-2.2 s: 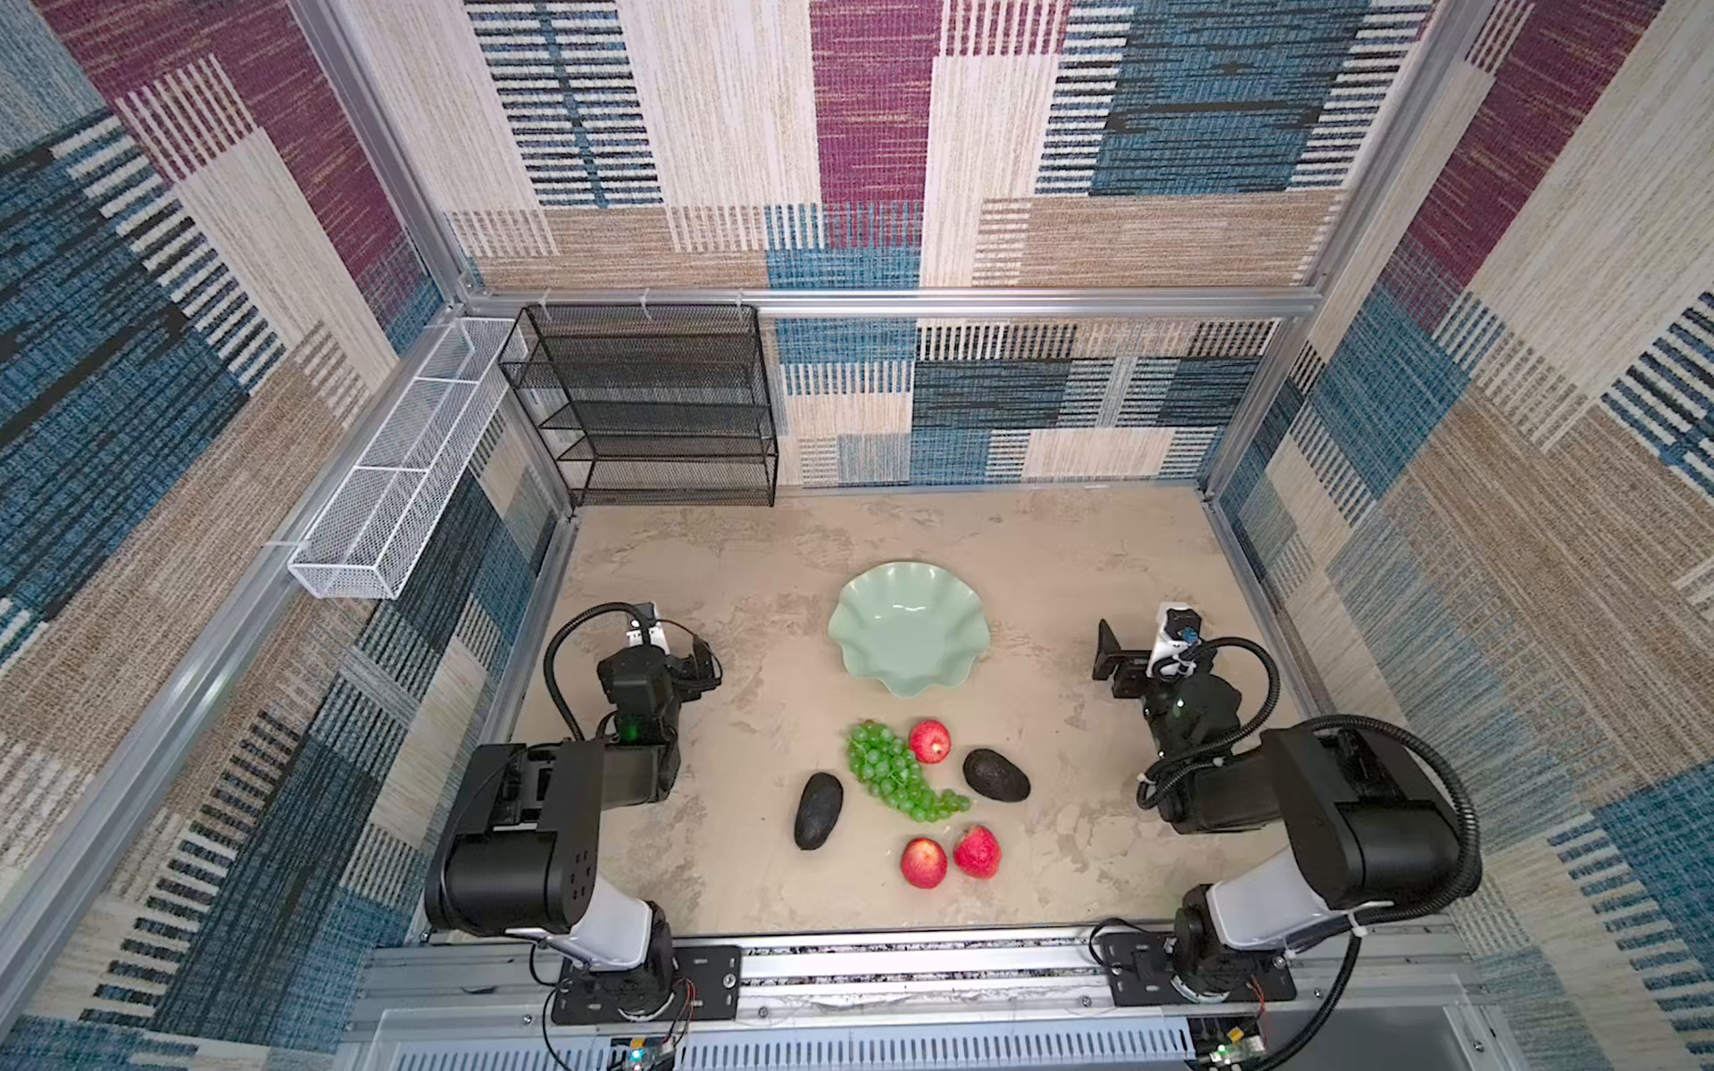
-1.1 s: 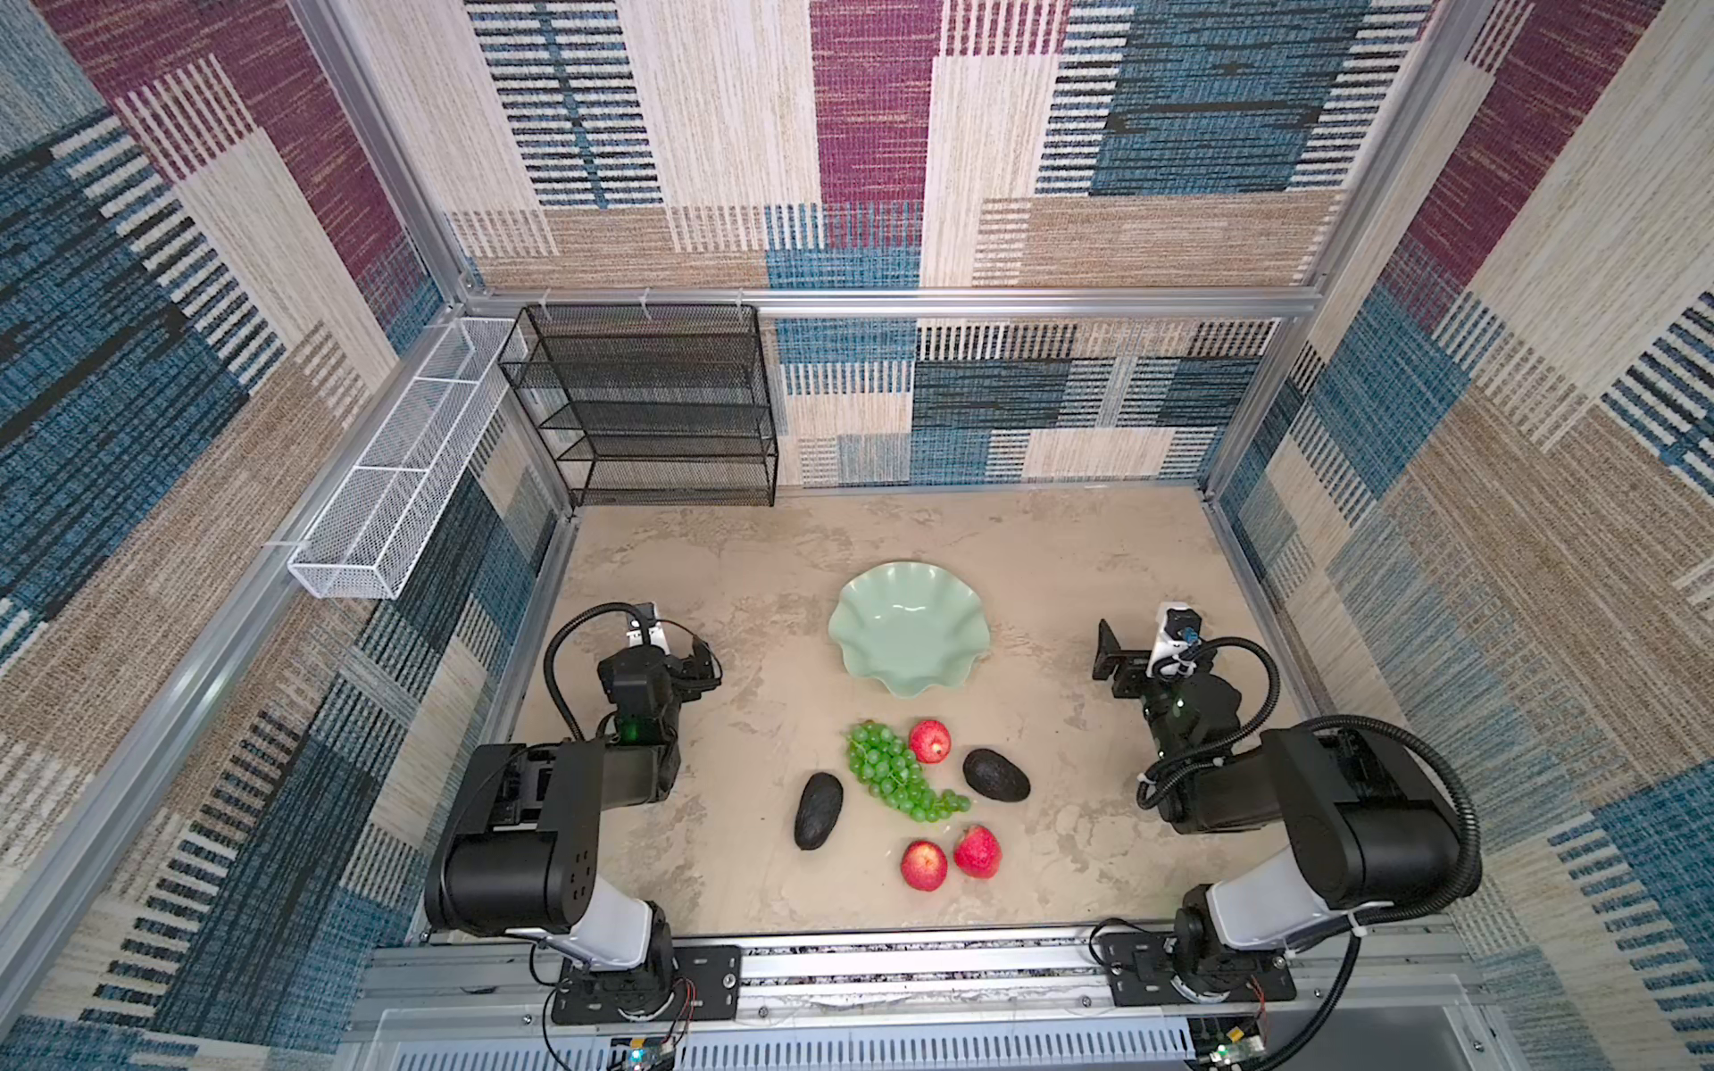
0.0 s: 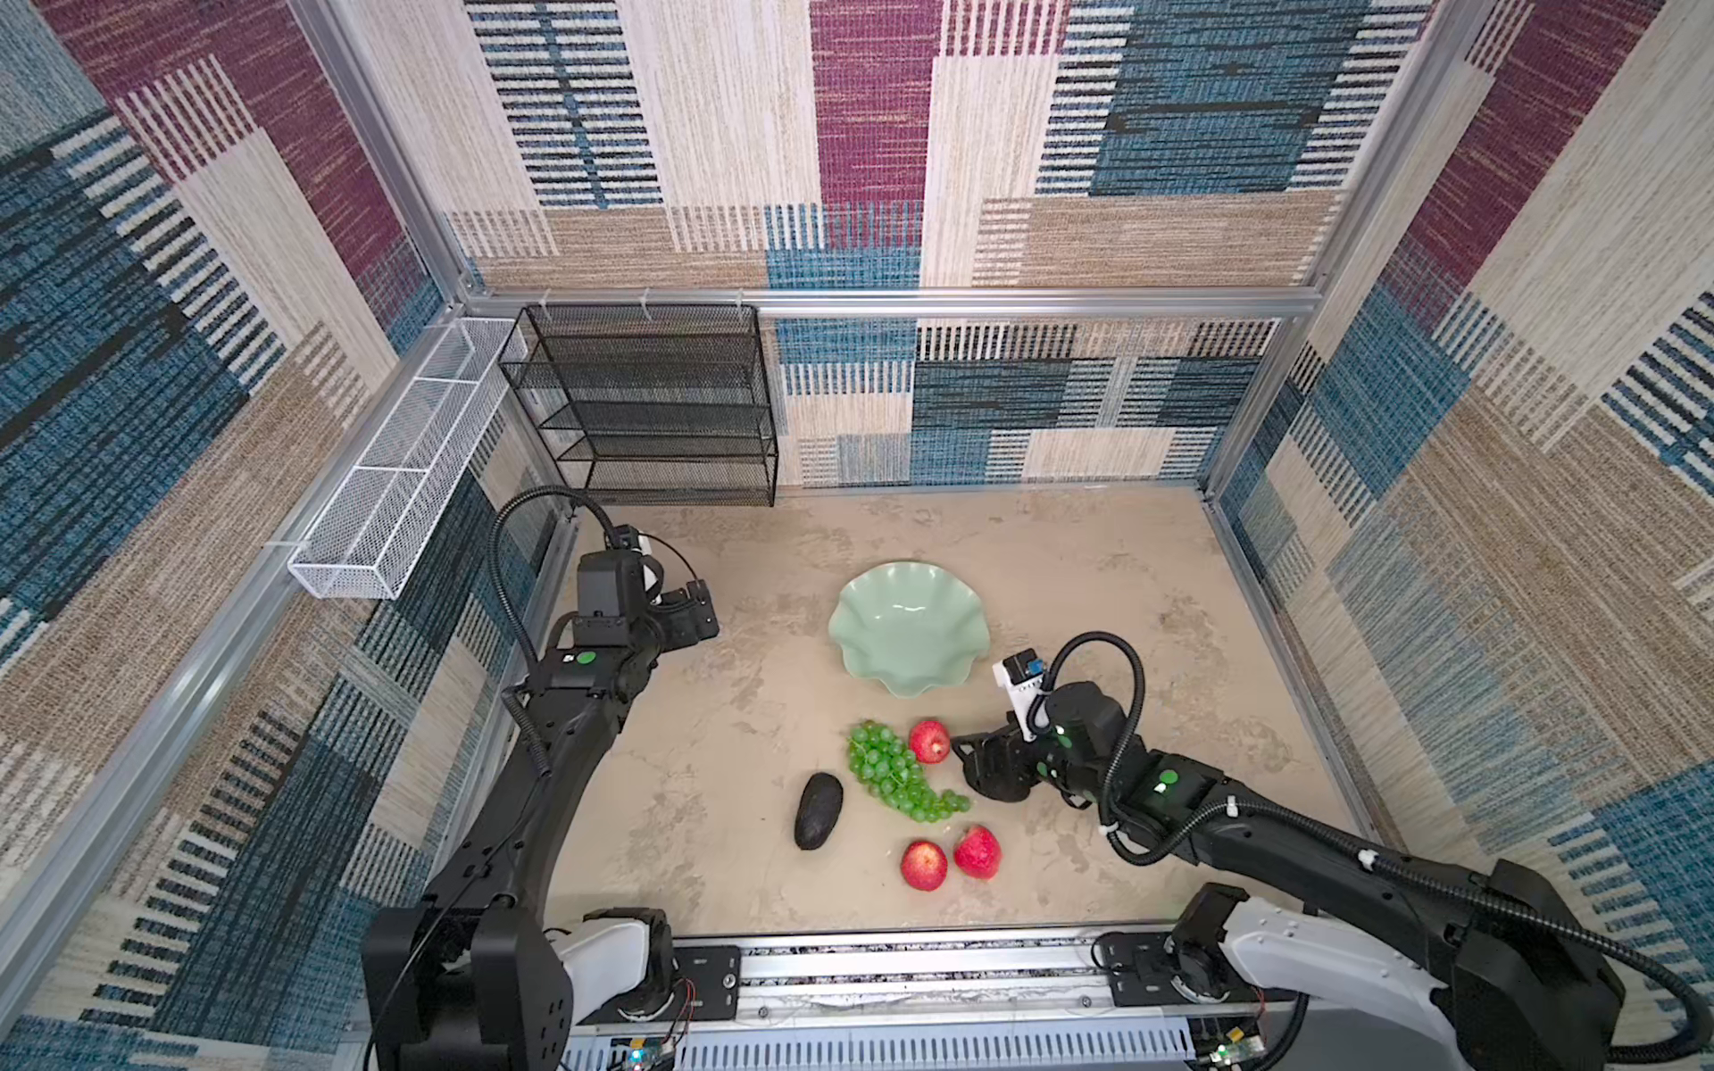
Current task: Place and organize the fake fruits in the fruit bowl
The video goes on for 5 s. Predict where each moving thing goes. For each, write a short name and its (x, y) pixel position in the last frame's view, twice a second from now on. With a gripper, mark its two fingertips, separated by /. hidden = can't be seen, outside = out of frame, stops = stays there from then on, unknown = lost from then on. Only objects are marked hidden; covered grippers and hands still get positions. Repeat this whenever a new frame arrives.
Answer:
dark avocado: (996, 774) (994, 766) (980, 685) (918, 632) (895, 624) stops
robot's left gripper: (641, 613)/(708, 596) (636, 617)/(704, 600) (635, 622)/(703, 603) (626, 649)/(695, 626) (629, 693)/(697, 670) (739, 745)/(791, 734) (841, 804)/(901, 818) (881, 834)/(941, 856) (896, 853)/(935, 867) (837, 681)/(881, 685) (859, 627)/(895, 629)
robot's right gripper: (954, 743)/(1007, 718) (969, 770)/(1010, 758) (952, 668)/(989, 664) (892, 603)/(925, 596) (869, 620)/(912, 609) (929, 559)/(991, 554) (979, 603)/(1042, 605) (999, 625)/(1063, 627) (1013, 631)/(1078, 634) (1007, 627)/(1072, 628) (995, 630)/(1060, 625)

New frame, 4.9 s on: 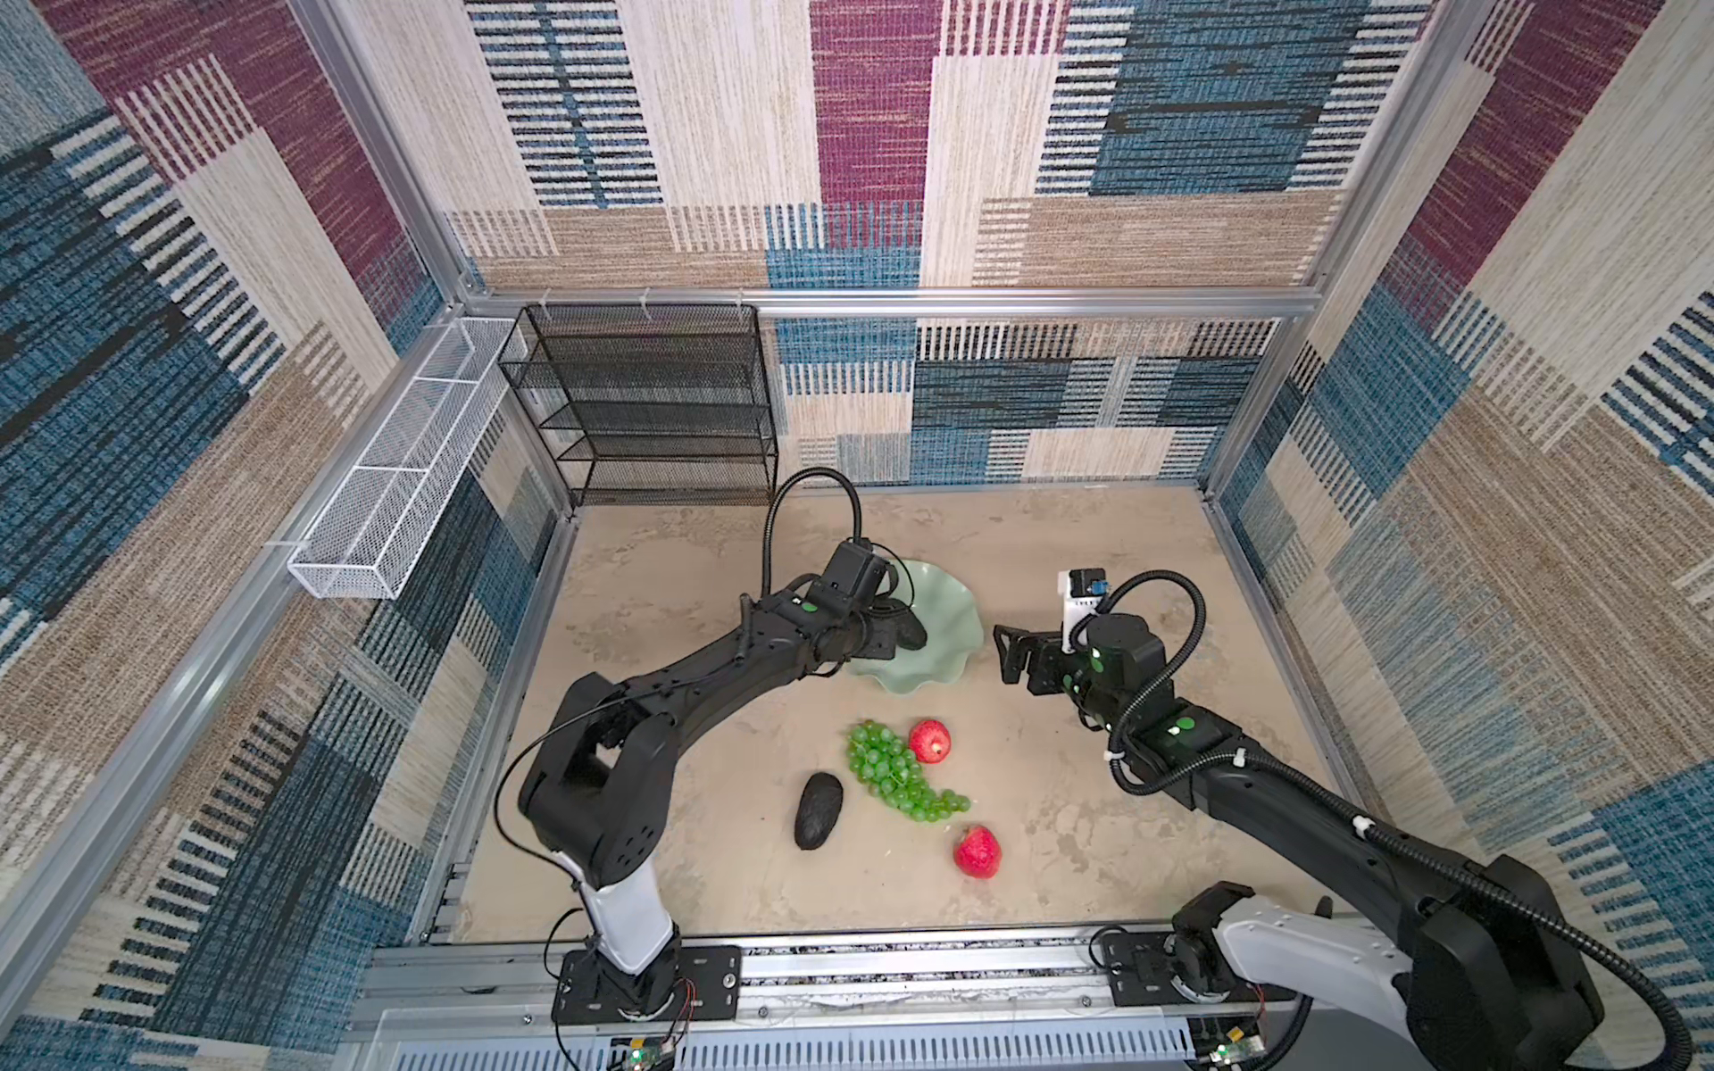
red strawberry-like fruit: (977, 851) (977, 851) (977, 851) (983, 851) hidden hidden (935, 619) stops
dark avocado: (817, 809) (817, 809) (817, 809) (817, 809) (817, 809) (817, 809) (817, 809) (819, 802) (831, 770) (875, 694) (914, 656)
robot's left gripper: (854, 628)/(892, 630) (861, 640)/(910, 641) (829, 588)/(883, 585) (737, 636)/(795, 625) (721, 671)/(777, 655) (714, 728)/(768, 710) (744, 777)/(793, 758) (774, 806)/(823, 794) (806, 791)/(840, 789) (888, 653)/(919, 672) (913, 635)/(938, 656)
robot's right gripper: (996, 630)/(1061, 626) (992, 649)/(1055, 642) (964, 780)/(1019, 766) (965, 850)/(1007, 842) (980, 700)/(1017, 701) (926, 602)/(961, 597) (909, 598)/(953, 591) (928, 558)/(987, 551) (955, 586)/(1018, 579) (990, 618)/(1054, 609) (1023, 661)/(1086, 657)

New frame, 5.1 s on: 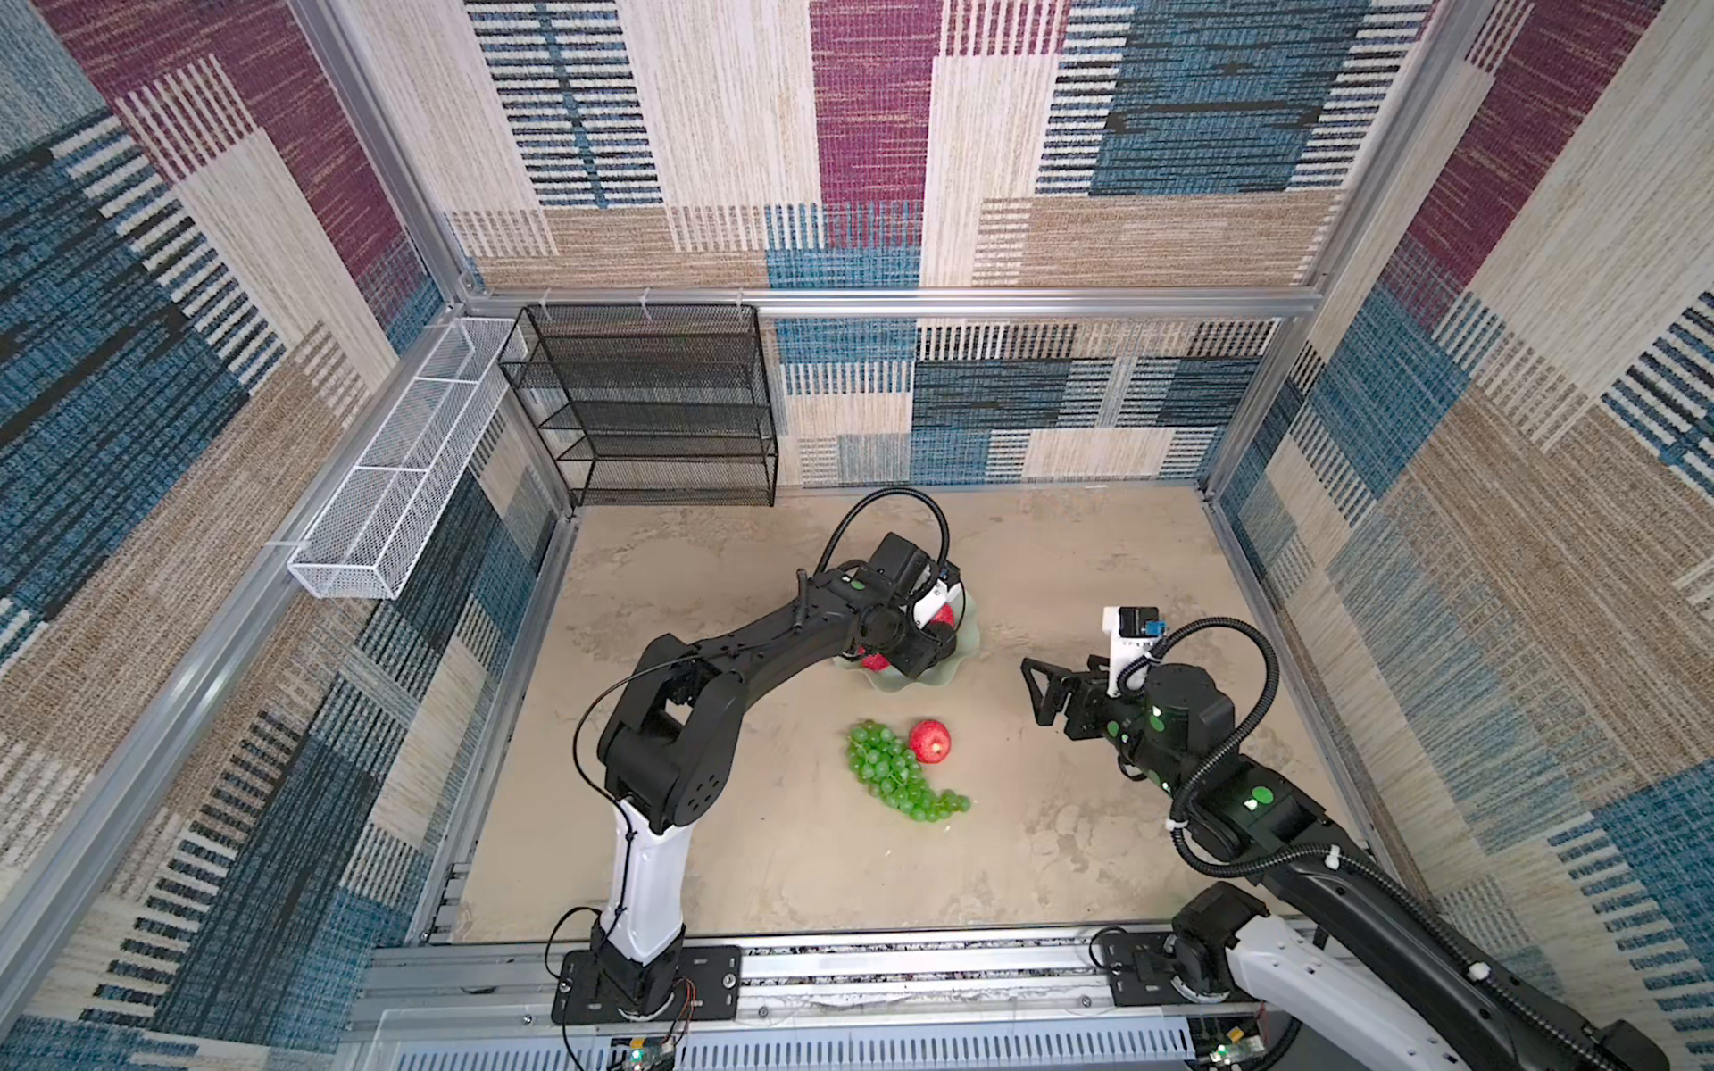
red apple: (929, 742) (929, 742) (929, 742) (931, 742) (961, 724) (959, 630) hidden hidden (919, 586) stops
green grape bunch: (897, 771) (897, 771) (897, 771) (897, 771) (897, 771) (897, 771) (897, 771) (897, 771) (893, 770) (885, 757) (893, 688)
robot's left gripper: (912, 639)/(937, 660) (897, 617)/(933, 646) (770, 621)/(830, 629) (708, 711)/(766, 699) (706, 730)/(762, 715) (721, 726)/(777, 712) (711, 750)/(767, 736) (710, 753)/(767, 739) (737, 734)/(792, 731) (771, 727)/(819, 740) (815, 717)/(855, 743)
robot's right gripper: (1024, 663)/(1086, 660) (1009, 673)/(1070, 670) (934, 736)/(988, 723) (911, 738)/(960, 731) (939, 736)/(971, 732) (948, 607)/(981, 602) (895, 578)/(929, 571) (911, 587)/(958, 576) (888, 784)/(930, 746) (866, 776)/(887, 759) (889, 663)/(907, 653)

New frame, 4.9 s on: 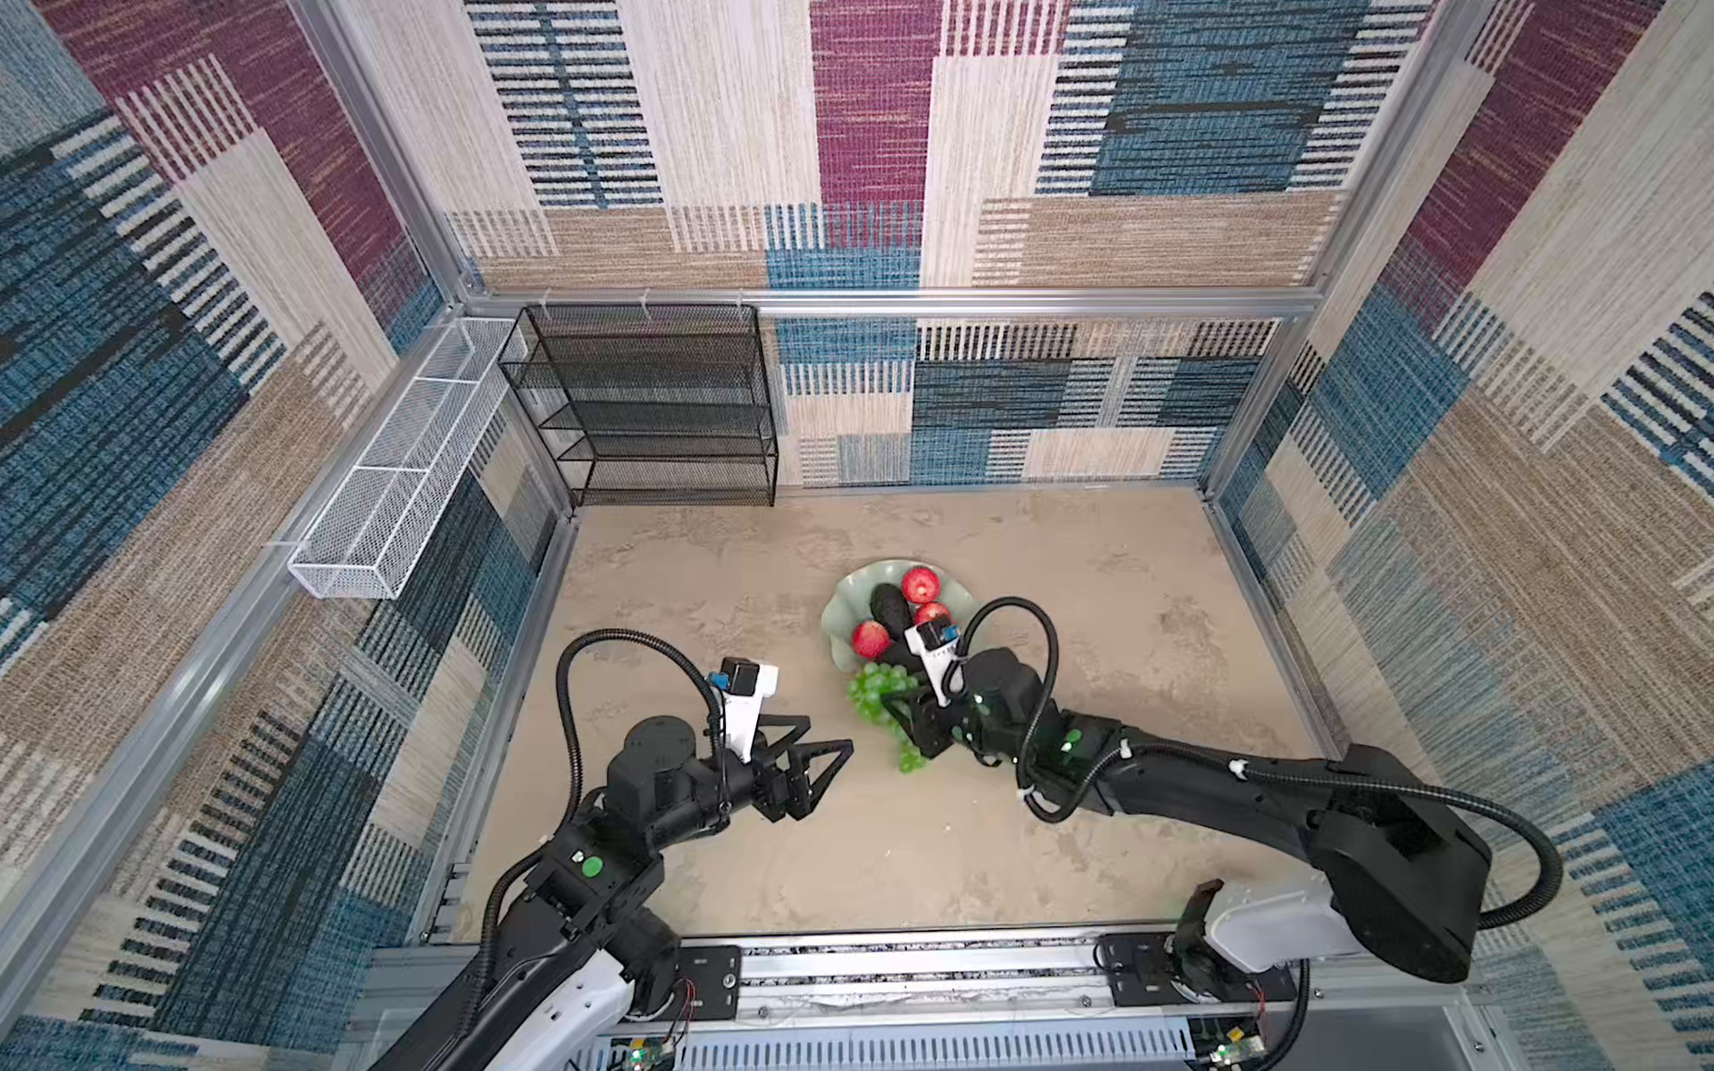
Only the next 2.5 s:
green grape bunch: (892, 710) (897, 602) (908, 627) stops
robot's left gripper: (809, 721)/(850, 746) (825, 707)/(864, 737) (825, 693)/(867, 722) (653, 669)/(730, 665) (615, 670)/(683, 654) (632, 655)/(698, 644)
robot's right gripper: (883, 699)/(901, 688) (891, 590)/(909, 583) (874, 599)/(928, 579) (1032, 615)/(1102, 615) (1123, 641)/(1198, 655) (1112, 622)/(1183, 627)

